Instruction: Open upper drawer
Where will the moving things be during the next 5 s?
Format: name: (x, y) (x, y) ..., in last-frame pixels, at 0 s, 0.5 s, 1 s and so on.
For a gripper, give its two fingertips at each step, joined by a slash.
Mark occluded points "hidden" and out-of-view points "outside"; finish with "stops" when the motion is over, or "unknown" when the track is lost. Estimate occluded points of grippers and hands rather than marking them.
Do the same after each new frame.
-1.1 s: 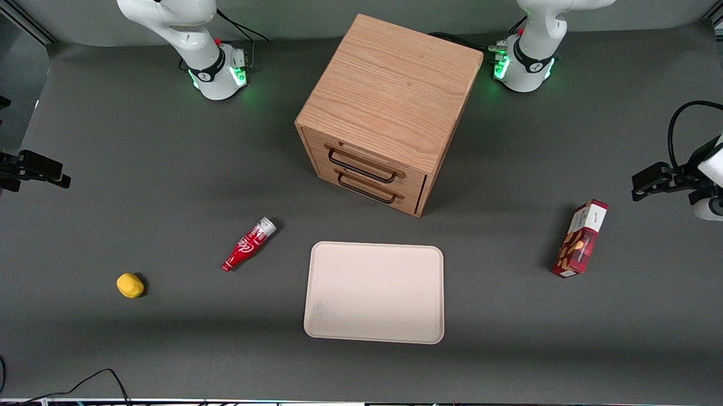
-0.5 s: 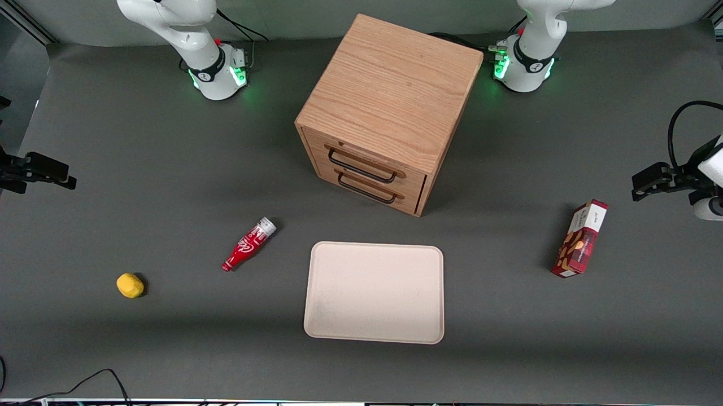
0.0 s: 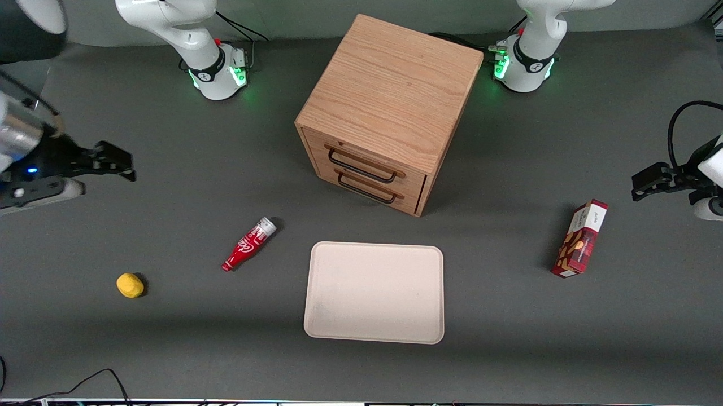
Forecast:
upper wooden drawer with black handle: (383, 117) (383, 117) (383, 117) (383, 117) (383, 117) (383, 117) (383, 117) (383, 117) (383, 117) (374, 135) (363, 157)
gripper: (90, 189)/(136, 177) (180, 179)/(223, 158) (259, 172)/(294, 144) (309, 185)/(337, 155) (326, 197)/(348, 164) (338, 194)/(356, 160) (345, 199)/(362, 166) (351, 203)/(367, 171) (354, 208)/(368, 176) (339, 230)/(355, 197) (317, 252)/(336, 220)

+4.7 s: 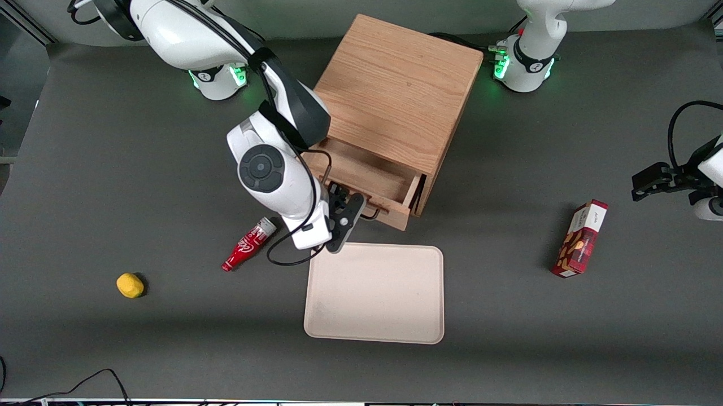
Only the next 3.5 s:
upper wooden drawer with black handle: (368, 148) (359, 167) (349, 186) (341, 199) (340, 203) (339, 204) stops
gripper: (327, 240)/(344, 208) (310, 262)/(331, 230) (290, 282)/(313, 250) (278, 291)/(303, 260) (273, 295)/(299, 264) (286, 287)/(314, 260) (284, 275)/(314, 249) (164, 244)/(207, 223)

